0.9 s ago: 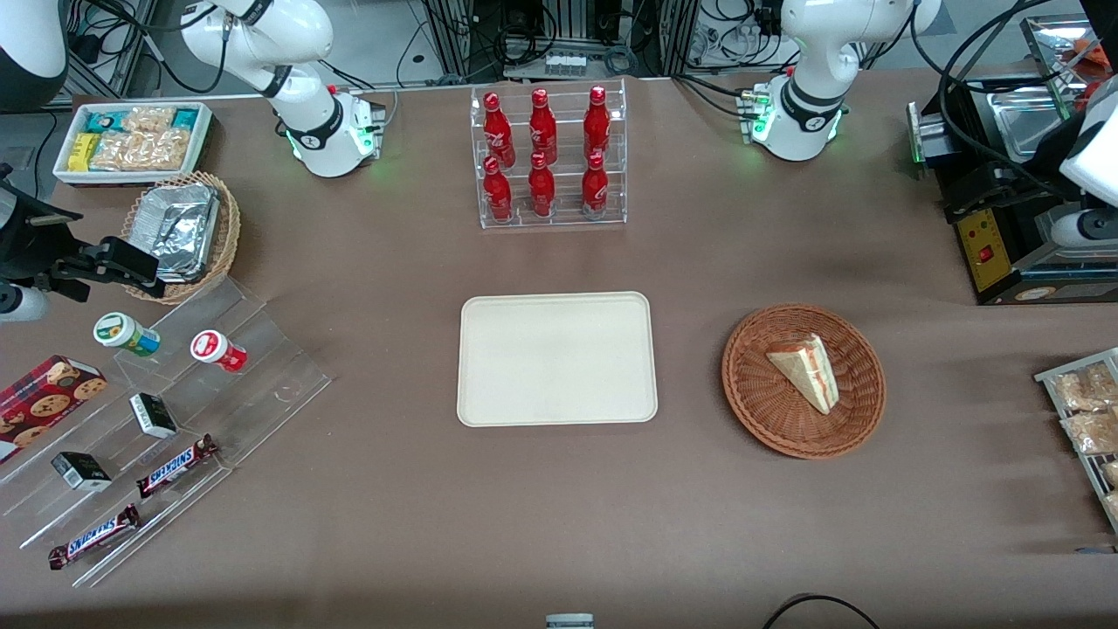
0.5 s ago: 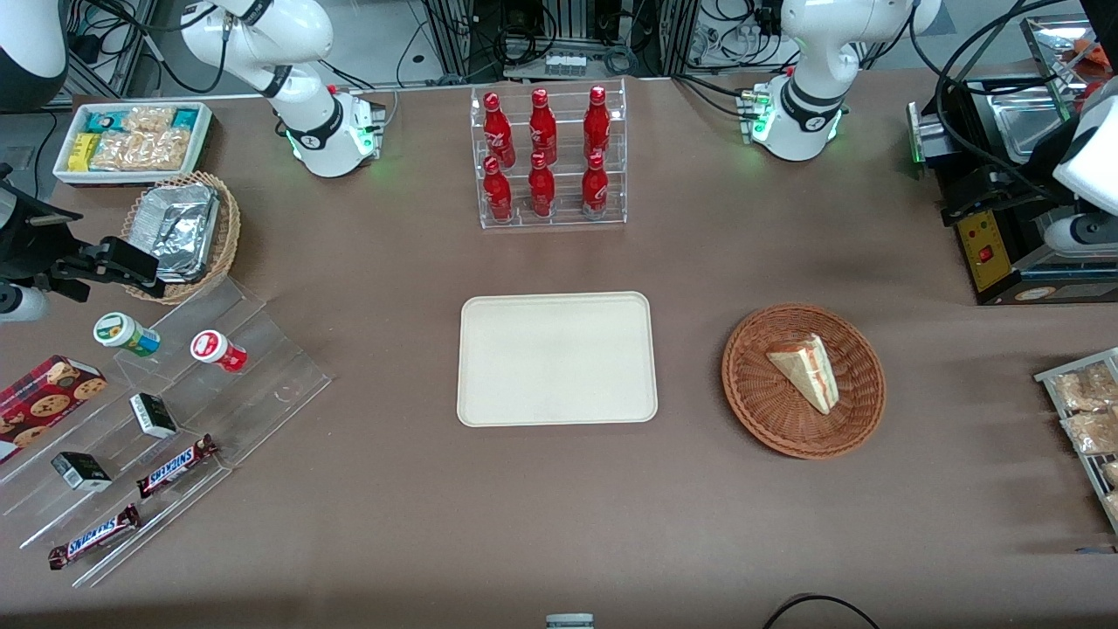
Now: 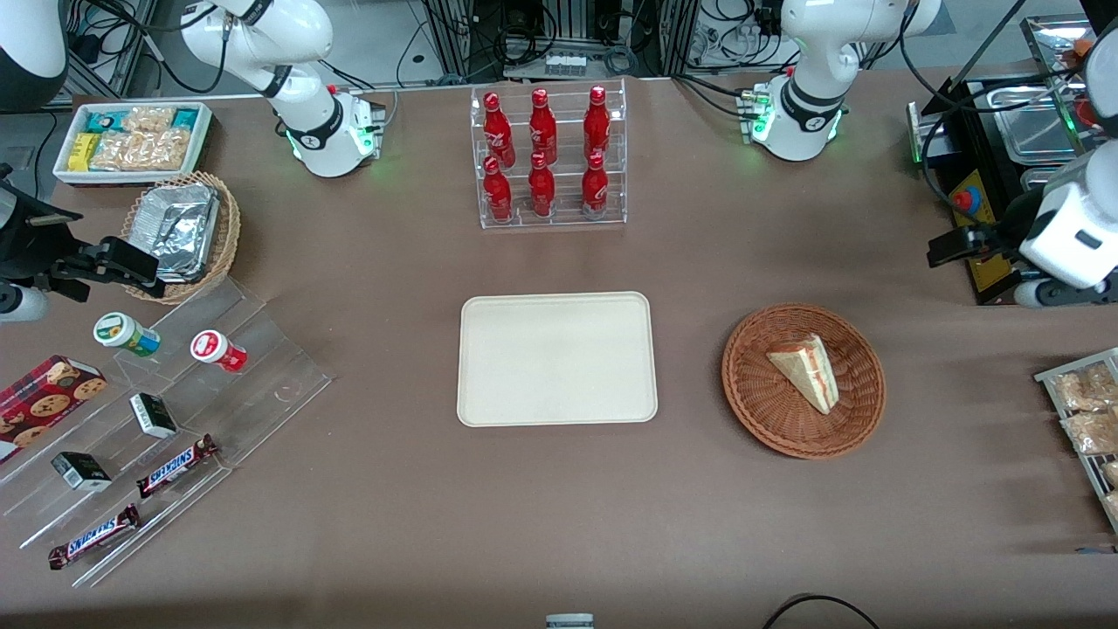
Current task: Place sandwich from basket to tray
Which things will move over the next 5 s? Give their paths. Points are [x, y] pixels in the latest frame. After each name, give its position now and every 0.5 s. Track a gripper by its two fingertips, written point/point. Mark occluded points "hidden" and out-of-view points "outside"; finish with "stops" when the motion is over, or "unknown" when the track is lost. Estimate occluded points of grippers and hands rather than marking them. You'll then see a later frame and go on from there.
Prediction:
triangular sandwich: [805, 372] [805, 372] [805, 372] [805, 372] [805, 372] [805, 372] [805, 372] [816, 372] [782, 365] [718, 363] [650, 362]
gripper: [931, 261]/[998, 252] [898, 301]/[951, 277] [841, 327]/[880, 295] [822, 338]/[859, 308] [798, 358]/[834, 330] [794, 367]/[824, 343] [804, 361]/[810, 355] [816, 358]/[822, 353] [785, 343]/[792, 339] [706, 317]/[714, 316] [649, 320]/[656, 321]

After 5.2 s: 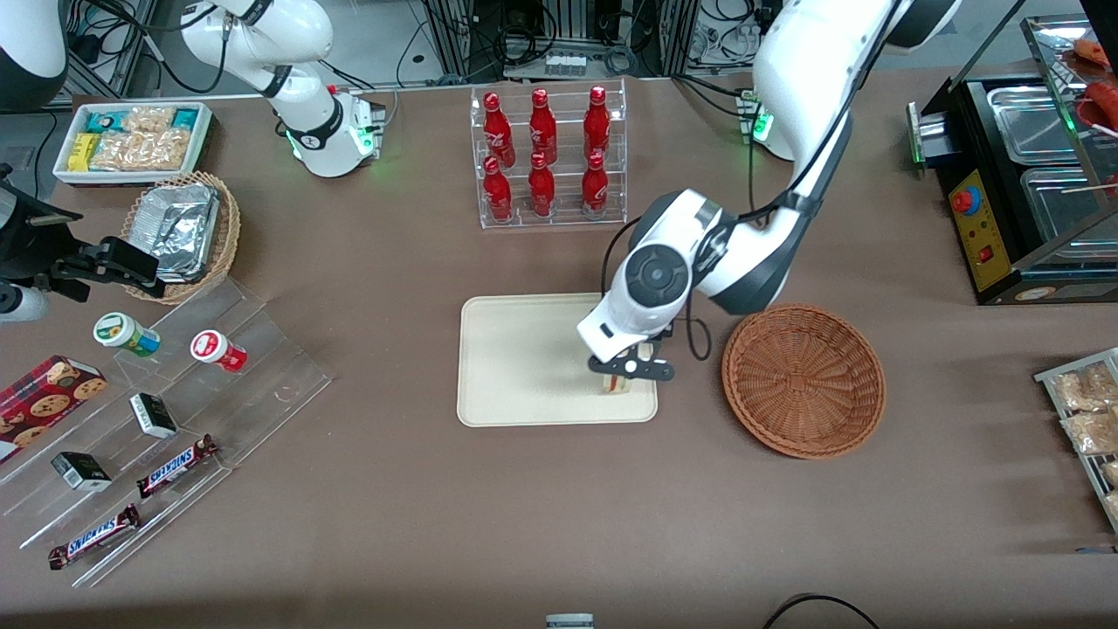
triangular sandwich: [617, 362] [602, 370] [594, 377] [594, 381] [594, 383] [594, 383] hidden [594, 383] stops
gripper: [623, 333]/[630, 334] [604, 351]/[611, 352] [598, 359]/[605, 359] [597, 362]/[604, 362] [578, 361]/[613, 361] [574, 369]/[623, 368] [588, 387]/[641, 382] [660, 391]/[720, 383] [794, 397]/[857, 377] [907, 362]/[977, 346] [960, 268]/[1037, 256]

